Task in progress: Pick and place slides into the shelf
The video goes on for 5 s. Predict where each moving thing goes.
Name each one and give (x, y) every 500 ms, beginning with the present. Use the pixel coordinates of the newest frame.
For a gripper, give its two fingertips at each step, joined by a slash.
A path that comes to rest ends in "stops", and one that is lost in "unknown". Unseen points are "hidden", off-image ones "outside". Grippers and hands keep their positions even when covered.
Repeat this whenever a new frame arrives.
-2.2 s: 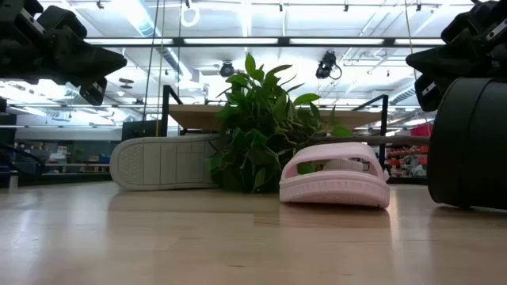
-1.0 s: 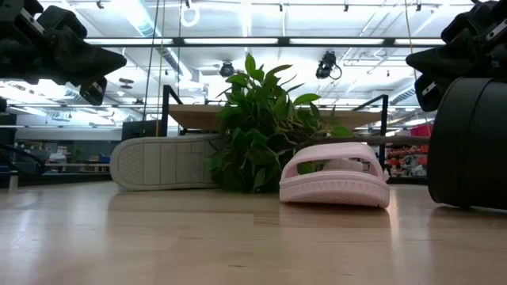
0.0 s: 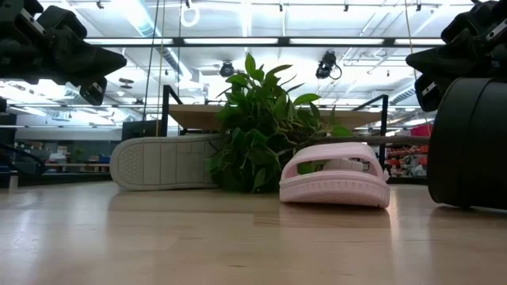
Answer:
robot's left gripper: (126, 64)/(123, 61) (125, 63)/(124, 61) (126, 64)/(124, 61) (126, 64)/(123, 60) (125, 63)/(124, 62) (126, 64)/(125, 63) (126, 32)/(126, 32) outside outside outside outside
robot's right gripper: (409, 59)/(408, 60) (410, 59)/(408, 60) (410, 59)/(408, 60) (410, 59)/(408, 60) (406, 61)/(405, 62) (397, 77)/(396, 78) (410, 43)/(409, 44) outside outside (401, 33)/(402, 35) (414, 25)/(417, 29)

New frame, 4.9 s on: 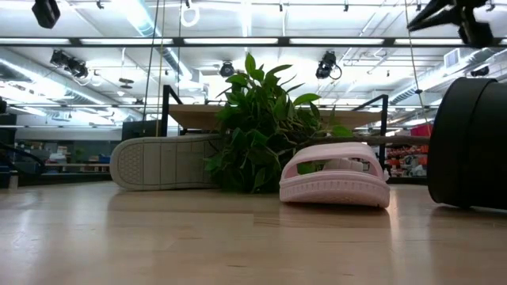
pink slide sandal: (343, 173) (343, 173) (343, 173) (343, 173) (343, 173) (343, 173) (343, 173) (343, 173) (344, 172) (349, 171) (370, 164)
robot's right gripper: (406, 29)/(407, 32) (435, 34)/(443, 40) (422, 65)/(441, 70) (401, 102)/(419, 111) (393, 131)/(412, 142) (389, 151)/(408, 164) (382, 162)/(401, 175) (373, 172)/(390, 185) (371, 177)/(383, 187) (379, 179)/(381, 180) (401, 158)/(404, 159)

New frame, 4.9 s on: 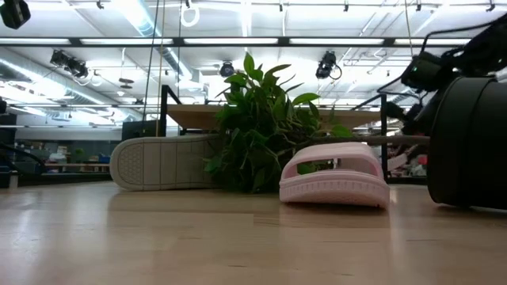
pink slide sandal: (365, 166) (388, 155) (419, 101) (423, 53) (406, 29) (367, 19) (329, 9) (314, 15) (301, 16) (294, 9) (291, 10)
robot's right gripper: (394, 162)/(397, 164) (435, 132)/(438, 133) (460, 73)/(463, 73) (463, 30)/(466, 31) (449, 4)/(452, 5) outside outside (351, 6)/(354, 7) outside/(344, 0) outside outside/(325, 1)

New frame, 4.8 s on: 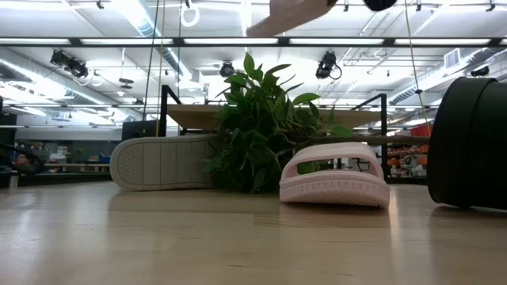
pink slide sandal: (295, 11) (285, 9) (274, 6) (264, 4) (249, 11) (249, 27) (271, 44) (292, 49) (307, 48) (310, 42) (307, 35)
robot's left gripper: outside outside (217, 0)/(218, 5) (212, 1)/(213, 6) outside/(201, 3) outside/(197, 2) outside/(197, 1) outside stops
robot's right gripper: (328, 1)/(329, 4) outside outside outside (276, 12)/(276, 15) (265, 25)/(265, 28) (295, 53)/(295, 56) (320, 54)/(320, 57) (328, 51)/(328, 53) (348, 35)/(349, 37) (339, 36)/(340, 38)

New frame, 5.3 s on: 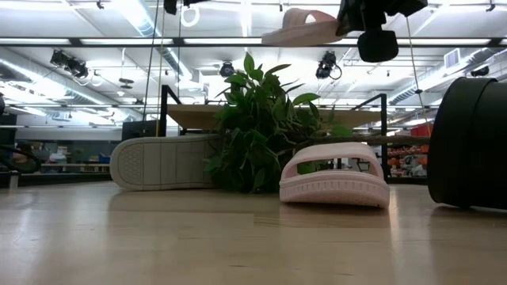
pink slide sandal: (305, 29) (302, 25) (301, 20) (300, 20) (298, 22) (292, 28) (290, 30) (290, 33) (289, 32) (289, 27) (291, 22)
robot's left gripper: outside outside/(264, 15) (270, 19)/(271, 40) (265, 18)/(267, 37) (256, 11)/(261, 27) outside (271, 1)/outside (278, 21)/(282, 4) (281, 13)/outside (282, 7)/(282, 6) outside
robot's right gripper: (338, 28)/(339, 30) (335, 24)/(335, 26) (334, 15)/(334, 18) (333, 16)/(334, 19) (333, 22)/(333, 25) (330, 25)/(330, 28) (329, 26)/(329, 28) (328, 25)/(329, 28) (328, 25)/(329, 28) (327, 19)/(330, 29) outside/(344, 11)

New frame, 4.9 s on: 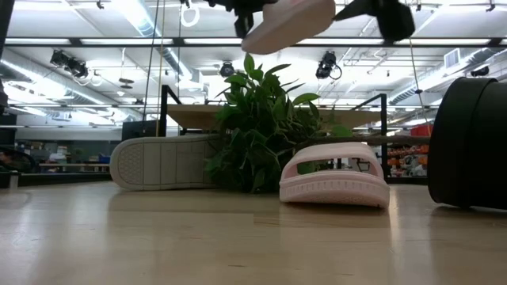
pink slide sandal: (290, 22) (295, 19) (318, 30) (337, 41) (336, 57) (337, 70) (344, 73) (347, 75) (350, 77) (352, 85) (354, 87)
robot's left gripper: (278, 0)/outside outside outside (317, 29)/(317, 28) (321, 37)/(321, 36) (320, 54)/(320, 53) (330, 55)/(329, 54) (330, 63)/(330, 62) (330, 63)/(330, 62) (333, 72)/(333, 71) (331, 76)/(331, 75)
robot's right gripper: outside/(336, 19) outside outside outside outside outside outside outside (435, 22)/(435, 22) (433, 19)/(433, 19) (431, 17)/(431, 17)

